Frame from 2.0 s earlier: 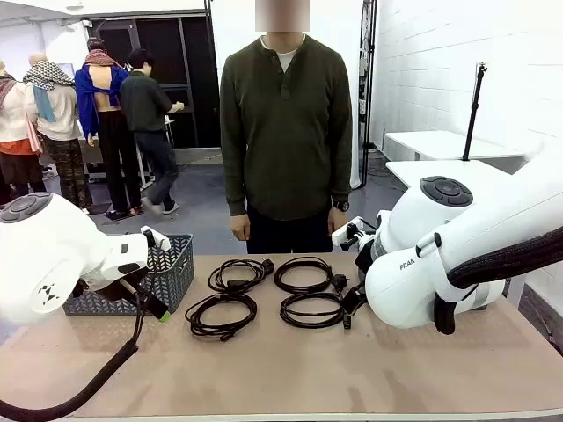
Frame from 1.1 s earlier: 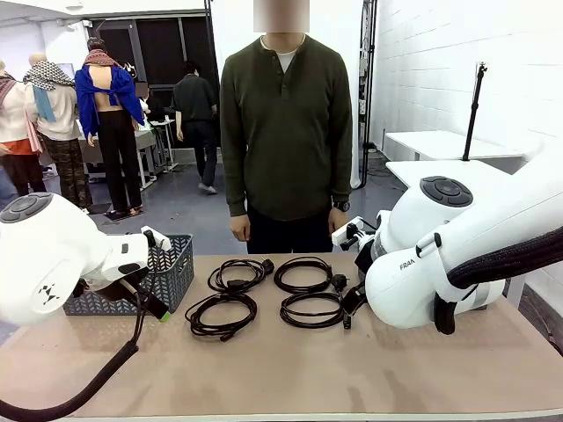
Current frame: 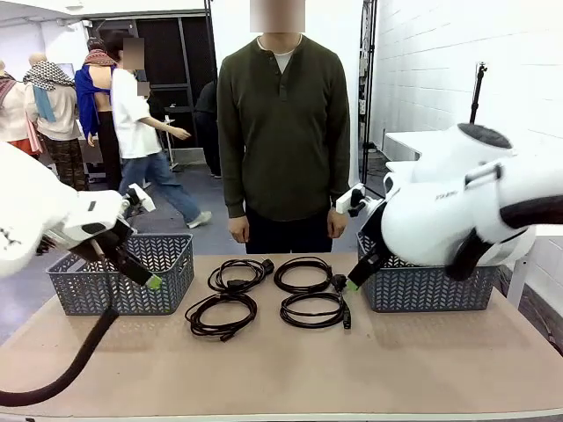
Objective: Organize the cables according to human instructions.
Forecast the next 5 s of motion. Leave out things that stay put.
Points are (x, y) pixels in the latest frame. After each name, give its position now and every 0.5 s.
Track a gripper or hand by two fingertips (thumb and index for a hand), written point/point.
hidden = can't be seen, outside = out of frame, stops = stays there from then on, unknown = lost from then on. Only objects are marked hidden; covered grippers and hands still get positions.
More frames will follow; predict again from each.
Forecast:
hand on the left: (246, 240)/(242, 243) (246, 240)/(242, 243) (248, 239)/(244, 242) (249, 239)/(245, 242) (253, 238)/(248, 241) (259, 236)/(255, 238) (266, 233)/(262, 235) (262, 236)/(257, 238) (251, 243)/(246, 245) (243, 242)/(238, 245) (244, 242)/(240, 244)
hand on the right: (329, 236)/(333, 238) (332, 235)/(336, 237) (333, 234)/(337, 236) (335, 235)/(339, 238) (345, 234)/(351, 238) (364, 230)/(374, 234) (383, 226)/(398, 230) (386, 225)/(402, 229) (385, 222)/(402, 229) (388, 222)/(408, 229) (389, 222)/(409, 229)
robot's left gripper: (157, 284)/(138, 264) (134, 277)/(127, 255) (121, 270)/(116, 251) stops
robot's right gripper: (374, 265)/(350, 287) (385, 250)/(368, 272) (383, 251)/(369, 273) (384, 252)/(370, 274) (385, 252)/(371, 274) (385, 252)/(371, 274) (385, 252)/(371, 274) (385, 252)/(371, 274) (385, 251)/(370, 273) (366, 238)/(346, 255) (369, 241)/(345, 256)

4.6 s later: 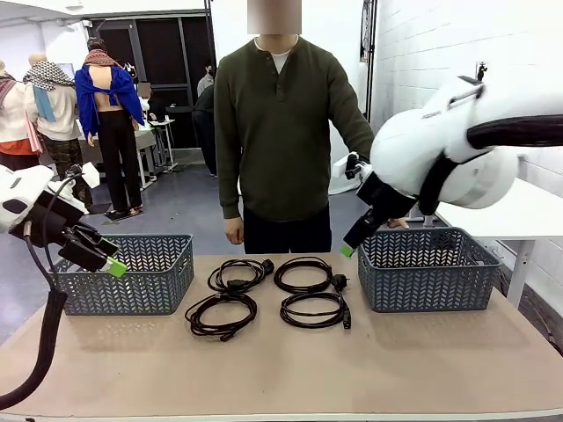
robot's right gripper: (366, 236)/(344, 253) (367, 244)/(342, 259) (358, 252)/(333, 265) (359, 251)/(334, 265) (357, 252)/(332, 266) (349, 250)/(324, 265) (352, 261)/(325, 274) (346, 279)/(329, 287) (346, 291)/(333, 297) (347, 295)/(334, 300) (346, 297)/(333, 301)

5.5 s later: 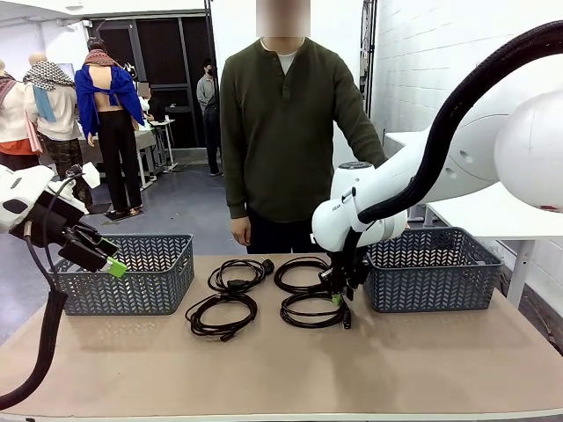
coiled black power cable: (316, 308) (316, 308) (316, 308) (317, 310) (318, 312) (317, 307) (339, 283) (363, 263) (373, 260) (389, 249) (404, 237)
hand on the right: (389, 223)/(410, 229) (389, 223)/(410, 229) (389, 223)/(410, 229) (389, 223)/(410, 229) (389, 223)/(410, 229) (388, 223)/(409, 229) (358, 228)/(370, 233) (334, 232)/(340, 236) (332, 233)/(336, 236) stops
robot's right gripper: (349, 299)/(336, 303) (349, 301)/(336, 305) (348, 306)/(335, 310) (344, 306)/(337, 309) (341, 305)/(337, 307) (339, 289)/(335, 291) (343, 261)/(340, 263) (370, 237)/(369, 240) (373, 236)/(372, 239) (374, 236)/(373, 238) (407, 215)/(408, 218)

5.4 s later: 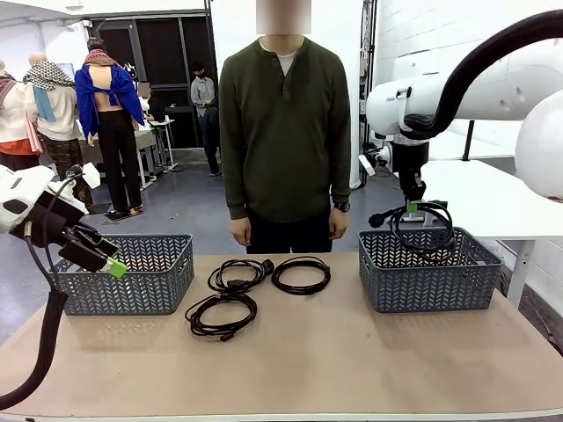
coiled black power cable: (417, 228) (415, 235) (412, 239) (412, 253) (415, 285) stops
robot's right gripper: (410, 209)/(411, 212) (408, 217)/(410, 220) (404, 222)/(405, 224) (404, 230)/(406, 232) (405, 230)/(408, 236) (406, 221)/(413, 233) (408, 217)/(413, 230) (407, 217)/(413, 230) (411, 204)/(413, 216) (397, 208)/(392, 223) (377, 231)/(372, 251)

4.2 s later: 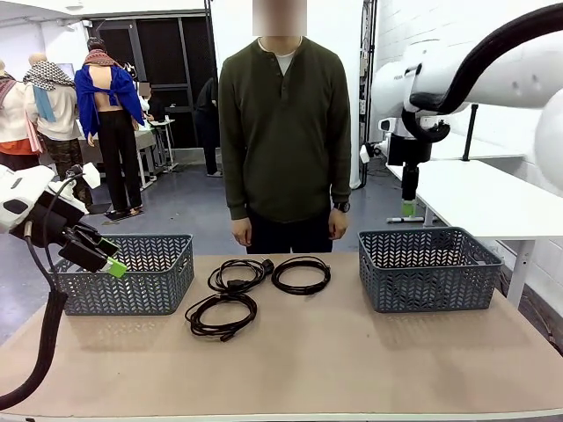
hand on the left: (250, 244)/(245, 247) (250, 244)/(245, 247) (249, 244)/(245, 246) (249, 244)/(245, 246) (229, 244)/(225, 251) (171, 223)/(151, 229) (169, 223)/(152, 234) (170, 220)/(153, 234) (168, 219)/(151, 233) stops
hand on the right: (330, 237)/(334, 240) (330, 238)/(334, 240) (330, 238)/(334, 241) (330, 238)/(334, 241) (330, 238)/(334, 241) (333, 237)/(338, 240) (358, 229)/(362, 233) (356, 229)/(361, 233) (346, 232)/(351, 235) (336, 234)/(341, 237) (328, 236)/(333, 238)
robot's left gripper: (122, 272)/(116, 252) (122, 272)/(116, 252) (122, 272)/(116, 252) (122, 272)/(116, 252) (122, 272)/(116, 252) (122, 272)/(116, 252) (122, 272)/(116, 252) (122, 272)/(116, 252) (123, 272)/(117, 252) (158, 279)/(150, 257) (201, 285)/(191, 263)
robot's right gripper: (407, 201)/(405, 214) (390, 217)/(385, 235) (374, 234)/(369, 254) stops

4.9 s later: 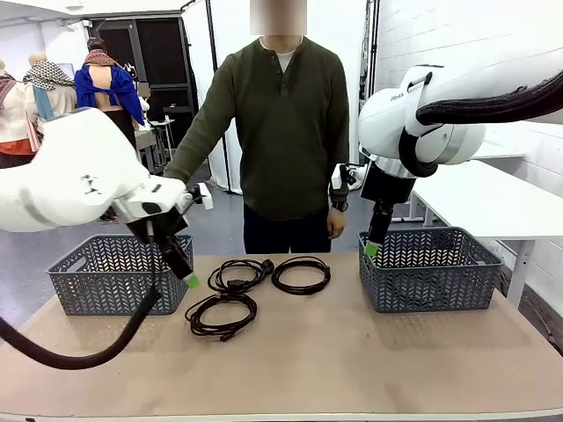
robot's left gripper: (194, 283)/(185, 261) (213, 291)/(203, 270) (215, 292)/(205, 271) (220, 293)/(209, 273) (241, 297)/(223, 282) (255, 307)/(234, 294) (261, 318)/(239, 306) (262, 323)/(239, 311) (262, 325)/(240, 313) (258, 326)/(243, 317) (253, 323)/(248, 321)

